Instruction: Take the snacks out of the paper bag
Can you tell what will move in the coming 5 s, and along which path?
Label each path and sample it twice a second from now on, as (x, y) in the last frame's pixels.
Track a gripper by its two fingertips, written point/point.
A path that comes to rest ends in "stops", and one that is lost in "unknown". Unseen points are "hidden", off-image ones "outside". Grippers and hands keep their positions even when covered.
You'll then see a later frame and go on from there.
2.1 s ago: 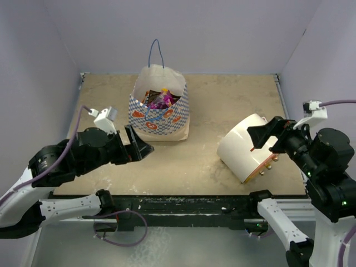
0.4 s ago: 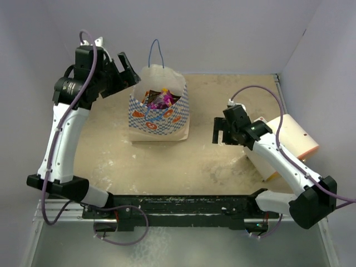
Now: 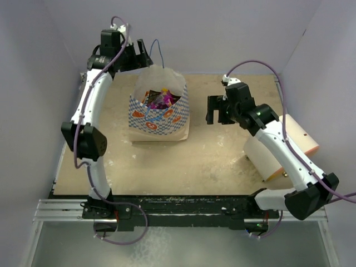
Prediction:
blue checkered paper bag: (159, 106) (159, 106) (159, 106) (158, 109) (156, 116) (156, 124) (157, 131) (160, 131) (164, 131) stops
purple snack packet: (161, 102) (161, 102) (161, 102) (159, 110) (159, 118) (159, 123) (161, 138) (164, 142) (169, 142) stops
brown Kettle chips bag: (160, 103) (160, 103) (160, 103) (160, 111) (159, 122) (158, 128) (159, 129) (160, 127) stops
robot's left gripper: (136, 66)/(152, 63) (143, 56)/(156, 56) (154, 42)/(157, 42) (151, 44)/(151, 44) (147, 68)/(147, 68) (151, 84)/(151, 84) (147, 92)/(147, 92) (152, 102)/(152, 102) (156, 102)/(156, 102) stops
robot's right gripper: (207, 118)/(228, 116) (212, 115)/(233, 113) (212, 119)/(233, 117) (203, 118)/(223, 115) (187, 124)/(201, 126) (176, 135)/(193, 134) (182, 119)/(193, 118) (178, 101)/(186, 98) (188, 122)/(207, 116) (205, 158)/(215, 158) (198, 168)/(200, 168)

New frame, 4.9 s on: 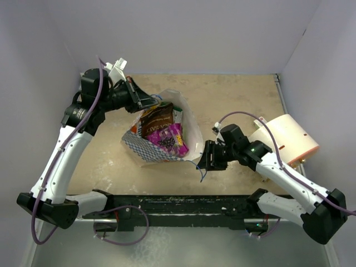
blue checkered paper bag: (163, 129) (162, 129) (161, 129) (161, 129) (161, 131) (147, 127) (132, 128) (139, 139) stops
purple snack packet: (168, 141) (168, 141) (169, 141) (169, 140) (170, 142) (158, 137) (143, 137) (145, 147) stops
brown Kettle chips bag: (158, 125) (158, 125) (158, 125) (158, 125) (159, 126) (145, 122) (130, 122) (134, 132) stops
dark green chips bag: (170, 120) (170, 120) (170, 120) (170, 120) (171, 121) (155, 118) (139, 118) (142, 126) stops
robot's left gripper: (158, 101)/(158, 101) (139, 101)/(144, 100) (123, 98)/(138, 100) (134, 87)/(148, 95) (141, 81)/(141, 81) (116, 75)/(116, 75) (115, 80)/(115, 80) (133, 109)/(133, 109) (134, 110)/(134, 110) (133, 113)/(133, 113) (133, 118)/(133, 118)
robot's right gripper: (197, 167)/(205, 169) (200, 164)/(200, 164) (201, 166)/(201, 166) (200, 165)/(200, 165) (201, 163)/(201, 163) (189, 147)/(189, 147) (174, 152)/(174, 152) (188, 171)/(189, 170) (188, 138)/(206, 131) (166, 140)/(183, 132) (146, 148)/(161, 140)

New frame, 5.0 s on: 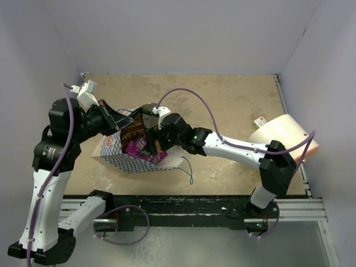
purple snack packet: (146, 149) (146, 150) (145, 149) (141, 146) (145, 132) (181, 100) (205, 90) (189, 91) (189, 84) (191, 81) (192, 81)
brown Kettle chips bag: (134, 135) (134, 137) (132, 138) (128, 135) (130, 139) (129, 136) (129, 135) (127, 135) (125, 134) (126, 134) (130, 136)
robot's left gripper: (133, 119)/(133, 119) (131, 122)/(131, 122) (128, 124)/(128, 124) (127, 121)/(127, 121) (121, 121)/(121, 121) (116, 121)/(116, 121) (115, 118)/(115, 118) (109, 119)/(109, 119) (105, 120)/(105, 120) (108, 115)/(108, 115) (118, 114)/(118, 114)
robot's right gripper: (146, 148)/(161, 139) (140, 141)/(155, 134) (146, 140)/(146, 139) (140, 136)/(140, 136) (147, 119)/(147, 119) (190, 87)/(190, 87) (212, 77)/(212, 77) (191, 80)/(191, 80) (195, 77)/(195, 77) (201, 70)/(206, 72) (186, 62)/(197, 63)

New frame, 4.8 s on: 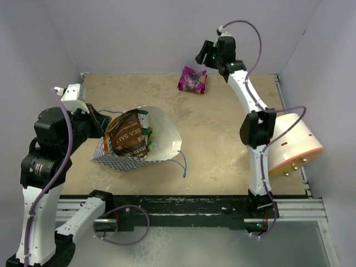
blue checkered paper bag: (138, 141) (139, 140) (139, 144) (139, 147) (139, 147) (139, 147) (138, 147) (136, 145) (132, 143) stops
brown Kettle chips bag: (129, 136) (131, 137) (134, 139) (137, 140) (136, 140) (135, 141) (134, 143) (139, 133) (167, 108) (199, 108) (193, 128)
dark green chips bag: (139, 132) (140, 132) hidden hidden hidden hidden hidden hidden (128, 138) stops
robot's left gripper: (111, 116)/(111, 116) (125, 113)/(125, 113) (126, 112)/(126, 112) (125, 114)/(125, 114) (125, 113)/(125, 113) (120, 115)/(120, 115) (109, 117)/(109, 117) (105, 117)/(105, 117) (106, 118)/(106, 118) (105, 115)/(105, 115) (99, 115)/(99, 115)
robot's right gripper: (195, 59)/(205, 62) (159, 115)/(168, 109) (140, 140)/(140, 121) (134, 141)/(128, 123) (128, 136)/(122, 117) (127, 128)/(126, 123) (131, 121)/(131, 121) (140, 109)/(140, 109) (173, 67)/(173, 67) (221, 65)/(221, 65) (203, 113)/(203, 113)

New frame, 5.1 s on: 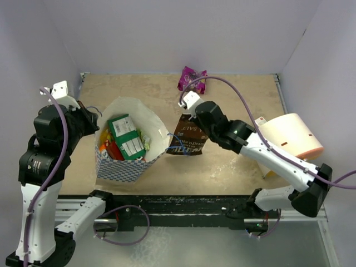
blue checkered paper bag: (130, 142) (127, 140) (120, 142) (116, 144) (116, 149) (120, 151) stops
brown Kettle chips bag: (190, 133) (203, 125) (206, 123) stops
dark green chips bag: (127, 138) (125, 137) (121, 135) (119, 135) (124, 136) (135, 133) (137, 133) (139, 133) (136, 132) (147, 129) (163, 125)
robot's left gripper: (97, 114)/(97, 114) (92, 105)/(92, 105) (72, 91)/(72, 91) (100, 80)/(100, 80) (119, 119)/(119, 119) (117, 118)/(117, 118) (116, 115)/(116, 115) (116, 115)/(116, 115) (115, 114)/(115, 114) (108, 113)/(108, 113) (105, 110)/(105, 110)
robot's right gripper: (206, 115)/(206, 115) (218, 104)/(227, 98) (187, 91)/(200, 85) (178, 108)/(192, 101) (154, 147)/(158, 130) (140, 155)/(133, 137) (150, 145)/(143, 130) (151, 137)/(142, 125) (140, 124)/(140, 124) (144, 114)/(144, 114) (162, 102)/(162, 102)

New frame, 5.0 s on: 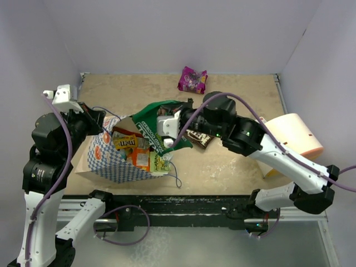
blue checkered paper bag: (122, 151) (122, 151) (122, 151) (122, 151) (122, 151) (122, 151) (122, 151) (122, 151) (123, 150) (126, 148) (129, 154)
dark green chips bag: (162, 126) (182, 109) (210, 94) (215, 89) (213, 95) (207, 106) (203, 114) stops
robot's left gripper: (105, 110)/(105, 110) (104, 113)/(104, 113) (102, 112)/(102, 112) (103, 110)/(103, 110) (103, 113)/(103, 113) (102, 113)/(102, 113) (102, 113)/(102, 113) (102, 113)/(102, 113) (103, 113)/(103, 113) (93, 108)/(93, 108) (76, 105)/(76, 105)
robot's right gripper: (161, 105)/(161, 105) (191, 83)/(191, 83) (225, 70)/(225, 70) (230, 79)/(230, 79) (220, 105)/(220, 105) (208, 118)/(208, 118) (180, 141)/(190, 136) (174, 164)/(177, 160) (171, 169)/(173, 166) (168, 153)/(168, 153) (155, 140)/(155, 140)

